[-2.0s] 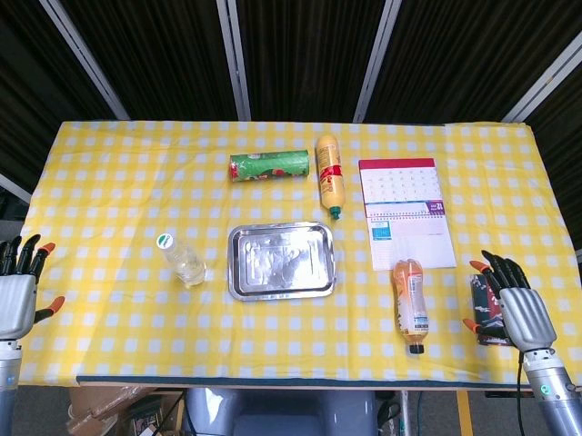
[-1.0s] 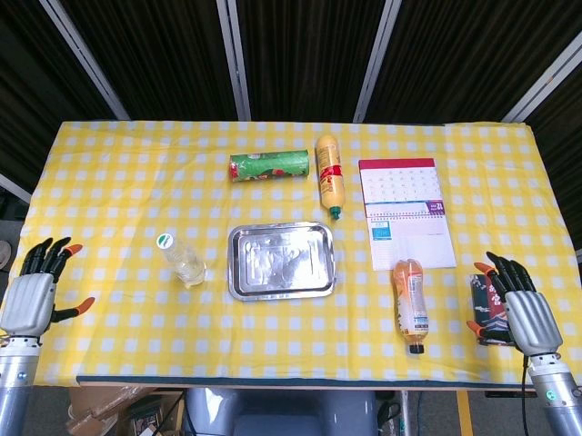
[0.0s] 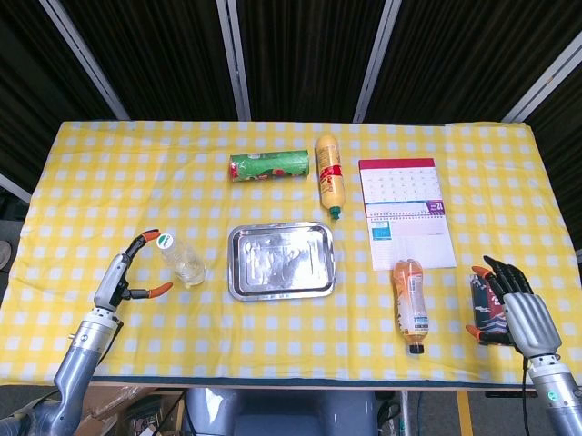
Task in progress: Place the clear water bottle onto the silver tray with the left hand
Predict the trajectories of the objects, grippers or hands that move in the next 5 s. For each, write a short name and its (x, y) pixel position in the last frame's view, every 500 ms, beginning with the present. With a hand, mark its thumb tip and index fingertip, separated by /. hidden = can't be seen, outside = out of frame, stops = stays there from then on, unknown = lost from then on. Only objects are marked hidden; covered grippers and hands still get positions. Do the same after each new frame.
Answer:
clear water bottle: (183, 262) (184, 262) (188, 260) (186, 256) (190, 252) (204, 239) (168, 226) (146, 239) (158, 230) (148, 219) (135, 233)
left robot hand: (172, 284)/(160, 233) (195, 280)/(187, 233) (203, 263)/(201, 242) (202, 258)/(198, 238) (209, 256)/(205, 235) (230, 246)/(225, 219) (195, 232)/(187, 204) (166, 241)/(159, 222) (179, 234)/(174, 213) (177, 225)/(170, 197) (156, 235)/(149, 215)

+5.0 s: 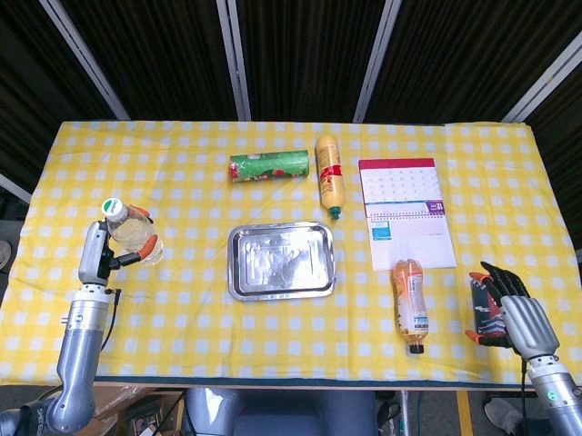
clear water bottle: (135, 233) (164, 232) (209, 236) (167, 228) (96, 223) (153, 233) (236, 245) (263, 247) (269, 253) (265, 260) (257, 261)
left robot hand: (156, 235)/(149, 215) (185, 235)/(180, 215) (230, 241)/(226, 219) (189, 233)/(183, 210) (121, 226)/(112, 204) (175, 238)/(169, 217) (253, 253)/(248, 231) (278, 252)/(272, 230) (285, 254)/(277, 232) (284, 266)/(272, 233) (271, 275)/(266, 222)

